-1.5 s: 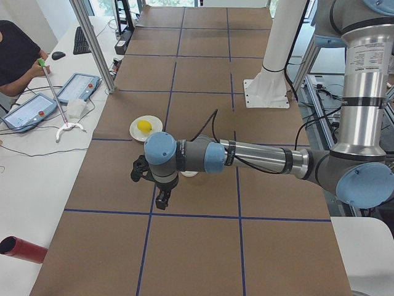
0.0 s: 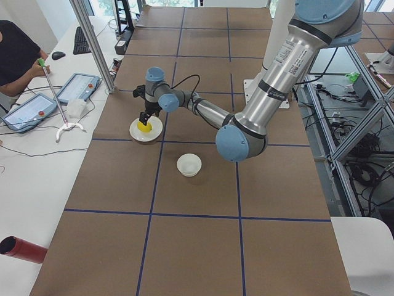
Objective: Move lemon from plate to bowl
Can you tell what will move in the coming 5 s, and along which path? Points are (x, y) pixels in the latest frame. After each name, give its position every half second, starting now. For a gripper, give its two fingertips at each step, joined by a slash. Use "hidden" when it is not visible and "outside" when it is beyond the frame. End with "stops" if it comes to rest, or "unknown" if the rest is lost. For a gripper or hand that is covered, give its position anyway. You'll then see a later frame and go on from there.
yellow lemon: (144, 126) (144, 126) (145, 126) (144, 127) (144, 128) (158, 134) (173, 141) (180, 148) (184, 154) (188, 160) hidden
robot's left gripper: (145, 125)/(157, 117) (142, 128)/(153, 119) (139, 129)/(149, 121) (137, 132)/(148, 123) (138, 132)/(146, 124) (144, 126)/(151, 118) (164, 143)/(170, 134) (182, 165)/(185, 153) (184, 166)/(186, 155) (185, 167)/(187, 153) (184, 174)/(189, 158)

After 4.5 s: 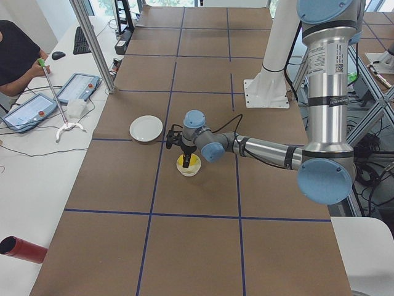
robot's left gripper: (185, 167)/(187, 153) (185, 173)/(189, 157) (178, 207)/(186, 188) (172, 229)/(179, 206) (186, 236)/(190, 211) (187, 237)/(191, 212) (182, 234)/(187, 210) (181, 234)/(187, 209) (182, 235)/(187, 210) (183, 232)/(187, 208) (179, 222)/(183, 198)

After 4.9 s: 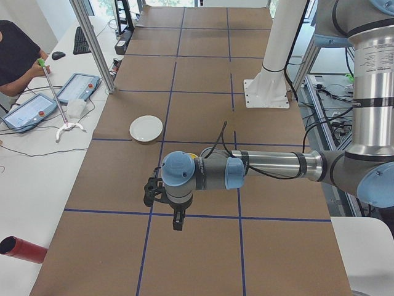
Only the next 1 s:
robot's left gripper: (180, 225)/(183, 201) (178, 218)/(182, 195) (177, 217)/(181, 193)

